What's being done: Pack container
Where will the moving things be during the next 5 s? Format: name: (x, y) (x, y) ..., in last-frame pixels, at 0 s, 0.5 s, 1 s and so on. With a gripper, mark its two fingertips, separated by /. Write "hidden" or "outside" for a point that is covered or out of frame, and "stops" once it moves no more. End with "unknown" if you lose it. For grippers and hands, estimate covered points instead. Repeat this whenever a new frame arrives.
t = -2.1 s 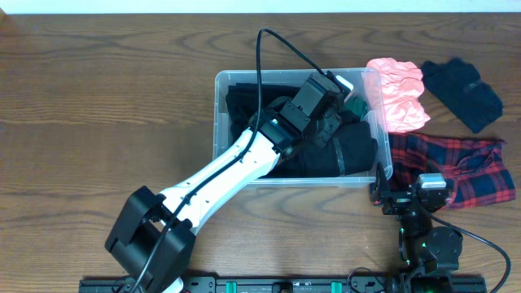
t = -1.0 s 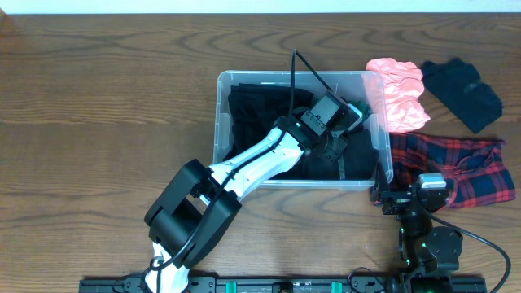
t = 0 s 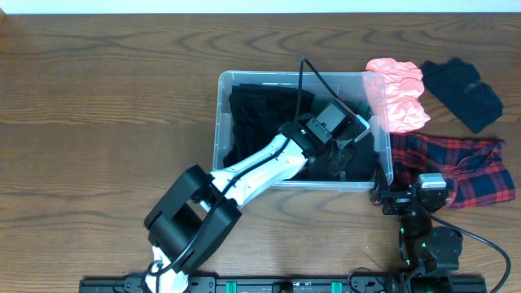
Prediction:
robot's left gripper: (344, 155)/(344, 156) (345, 156)/(346, 157) (356, 143)/(357, 144) (356, 143)/(356, 143) (323, 124)/(324, 125) (309, 133)/(310, 133) (166, 60)/(188, 62) (58, 83)/(105, 71) (52, 85)/(99, 72) stops
robot's right gripper: (380, 163)/(425, 162) (380, 163)/(425, 162) (380, 163)/(425, 162) (380, 163)/(425, 162) (380, 163)/(425, 162) (380, 163)/(425, 162) (380, 163)/(425, 162) (380, 163)/(425, 162) (382, 163)/(428, 162) (395, 159)/(444, 160) (415, 105)/(466, 109)

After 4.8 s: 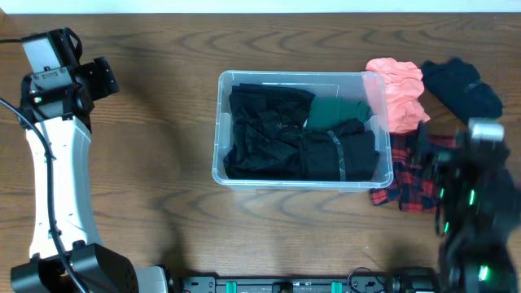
pink garment: (397, 94) (397, 94) (397, 94) (397, 94) (397, 94) (402, 94) (447, 39) (358, 71) (282, 100) (265, 117) (264, 121)
robot's right gripper: (423, 118)/(479, 124) (412, 85)/(460, 89) (419, 76)/(462, 82) (404, 83)/(440, 88) (397, 98)/(419, 101) (412, 92)/(416, 93) (456, 37)/(461, 37) (345, 64)/(349, 63) (285, 96)/(289, 95) (273, 111)/(277, 112) (269, 117)/(282, 120)

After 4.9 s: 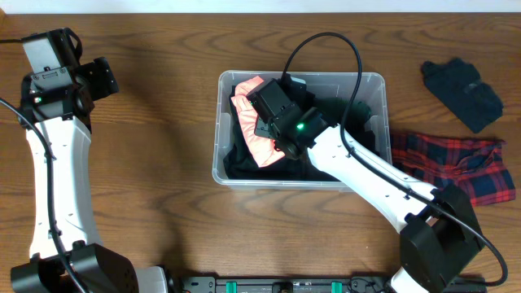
robot's right gripper: (272, 117)/(276, 118) (257, 116)/(294, 112) (273, 114)/(273, 114) (259, 136)/(259, 136) (261, 117)/(261, 117) (278, 119)/(279, 118) (280, 124)/(282, 123) (282, 136)/(287, 133) (282, 153)/(287, 150) (360, 80)/(384, 79) (491, 96)/(517, 111)

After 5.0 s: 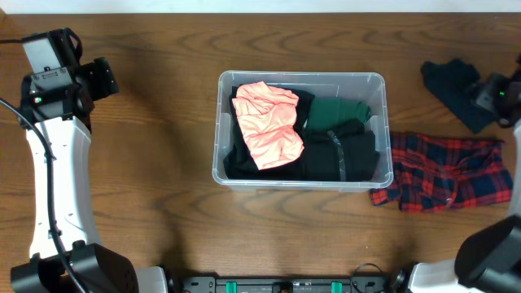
dark navy folded garment: (462, 93) (462, 93) (462, 93) (462, 93) (462, 87) (461, 56) (407, 47) (324, 73) (316, 92) (324, 103) (329, 109)
robot's right gripper: (491, 96)/(517, 111) (502, 110)/(518, 125) (489, 100)/(506, 116) (483, 105)/(496, 121) (487, 109)/(488, 110) (519, 61)/outside (431, 49)/(433, 49) (337, 67)/(338, 67) (337, 81)/(338, 81) (352, 91)/(353, 91) (354, 100)/(355, 99)

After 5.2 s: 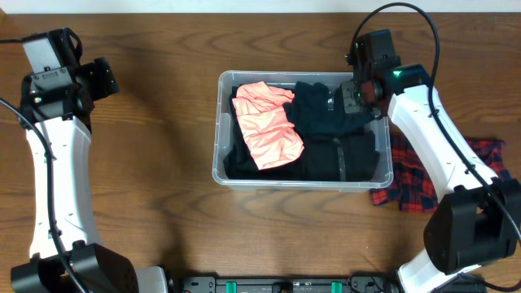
robot's right gripper: (355, 97)/(356, 97) (349, 96)/(374, 91) (349, 95)/(362, 92) (350, 111)/(352, 111) (349, 108)/(351, 107) (323, 109)/(327, 108) (330, 109)/(334, 108) (391, 117)/(391, 117) (401, 125)/(401, 125) (394, 136)/(394, 136) (390, 136)/(390, 136)

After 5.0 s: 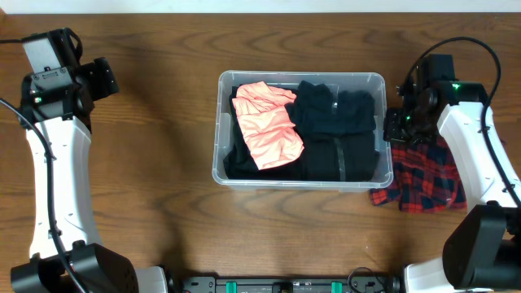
red plaid garment: (444, 172) (444, 172) (444, 172) (444, 172) (444, 172) (444, 172) (444, 172) (439, 171) (435, 168) (441, 145) (460, 99)
robot's right gripper: (390, 136)/(390, 136) (392, 134)/(392, 134) (438, 141)/(438, 141) (488, 186)/(488, 186) (514, 196)/(518, 218) (515, 175)/outside (482, 175)/(496, 212) (474, 179)/(481, 197) (467, 174)/(467, 175) (498, 145)/(498, 145) (489, 82)/(489, 82)

